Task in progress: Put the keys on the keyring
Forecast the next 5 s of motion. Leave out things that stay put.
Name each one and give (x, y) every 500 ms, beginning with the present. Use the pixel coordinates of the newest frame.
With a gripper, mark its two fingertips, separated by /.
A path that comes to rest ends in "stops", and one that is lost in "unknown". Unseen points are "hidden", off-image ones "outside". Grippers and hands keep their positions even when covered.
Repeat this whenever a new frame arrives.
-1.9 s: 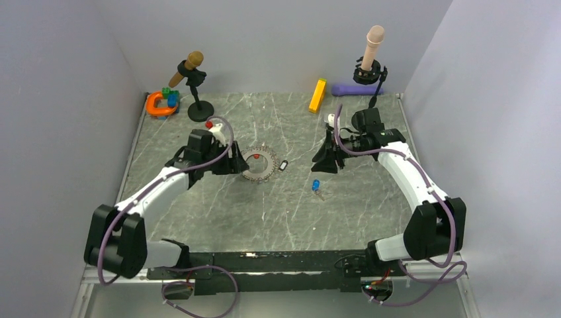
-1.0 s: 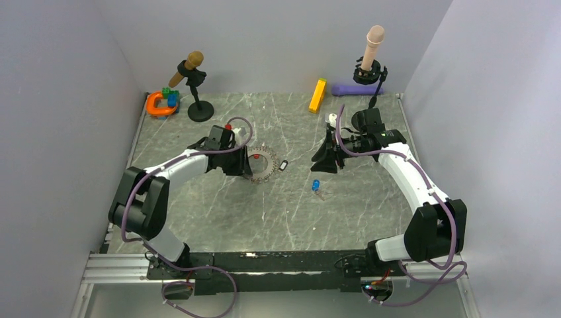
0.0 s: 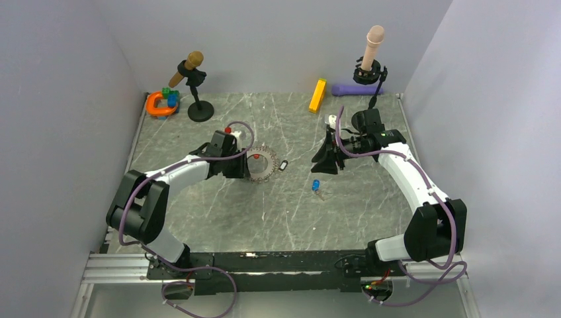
robot's left gripper: (244, 176)/(250, 176) (242, 173)/(248, 173) (245, 174)/(250, 174) (249, 176)/(250, 176) (249, 169)/(249, 169) (241, 179)/(243, 180) (231, 176)/(236, 177) (239, 173)/(245, 173) (236, 172)/(241, 172) (231, 179)/(237, 181) (232, 179)/(236, 183)

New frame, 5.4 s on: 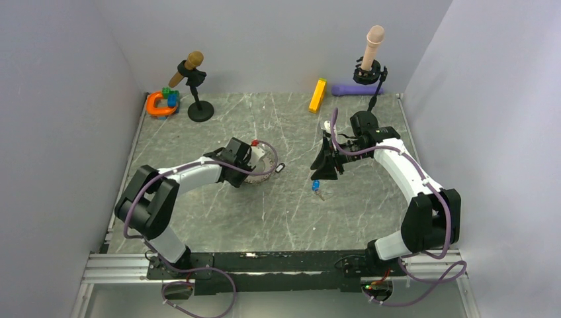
large metal keyring disc with tags: (256, 165) (256, 166) (249, 166) (252, 170) (276, 179) (285, 186) stops
robot's left gripper: (236, 178)/(240, 182) (240, 178)/(240, 178) (241, 163)/(241, 163) (252, 152)/(252, 152) (277, 166)/(277, 166) (278, 172)/(278, 172) (280, 172)/(280, 172) (281, 172)/(281, 172) (283, 173)/(283, 173) (283, 173)/(283, 173) (278, 168)/(281, 177)
robot's right gripper: (311, 178)/(311, 169) (311, 177)/(311, 168) (306, 187)/(303, 175) (290, 170)/(285, 154) (285, 164)/(282, 154) (290, 176)/(286, 166) (288, 177)/(285, 170) (286, 178)/(284, 172) (285, 176)/(283, 171) stops

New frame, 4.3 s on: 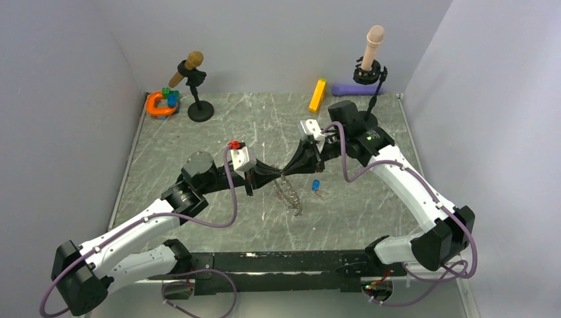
large metal keyring disc with tags: (286, 189) (284, 188) (283, 187) (280, 188) (282, 189) (284, 188) (281, 187) (275, 188) (273, 186) stops
robot's left gripper: (283, 173)/(283, 173) (281, 170)/(283, 174) (274, 171)/(277, 179) (276, 170)/(278, 177) (279, 170)/(281, 174) (281, 171)/(282, 172) (281, 171)/(281, 171) (277, 173)/(277, 173) (273, 170)/(273, 170) stops
robot's right gripper: (283, 174)/(283, 172) (283, 172)/(283, 172) (283, 171)/(283, 171) (283, 172)/(283, 172) (283, 173)/(283, 173) (283, 173)/(283, 173) (283, 173)/(283, 173) (285, 177)/(282, 166) (285, 175)/(282, 166) (281, 180)/(277, 170) (280, 188)/(275, 178)

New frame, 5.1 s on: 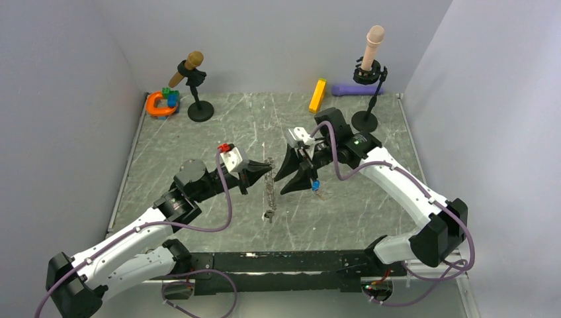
large metal keyring disc with tags: (270, 185) (270, 193) (269, 201) (264, 206) (253, 193) (244, 186) (244, 187) (241, 185) (247, 190) (248, 189) (242, 184)
robot's left gripper: (271, 166)/(271, 166) (264, 174)/(264, 174) (264, 189)/(264, 189) (264, 187)/(264, 187) (252, 176)/(252, 176) (243, 173)/(243, 173) stops
robot's right gripper: (280, 193)/(274, 181) (293, 185)/(287, 170) (294, 185)/(287, 170) (295, 183)/(289, 168) (319, 192)/(319, 178) (320, 190)/(319, 178) (314, 188)/(313, 181) (314, 192)/(312, 186) stops

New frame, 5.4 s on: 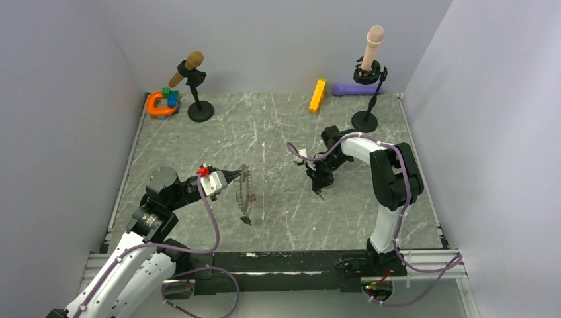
large metal keyring disc with tags: (244, 189) (243, 188) (248, 182) (253, 175) (254, 167) (250, 174) (252, 176) (257, 177) stops
key with blue tag: (317, 188) (307, 179) (300, 160) (295, 133) (268, 150) (270, 158) (264, 166) (266, 172) (264, 170) stops
robot's left gripper: (241, 172)/(241, 172) (240, 171)/(240, 171) (244, 167)/(244, 167) (248, 152)/(248, 152) (249, 149)/(249, 149) (249, 157)/(249, 157) (251, 159)/(251, 159) (255, 163)/(255, 163) stops
robot's right gripper: (313, 190)/(313, 189) (311, 187)/(311, 187) (301, 149)/(301, 149) (296, 124)/(296, 124) (266, 149)/(266, 149) (270, 155)/(270, 155) (264, 161)/(264, 161) (269, 169)/(269, 169) (264, 164)/(264, 164) stops

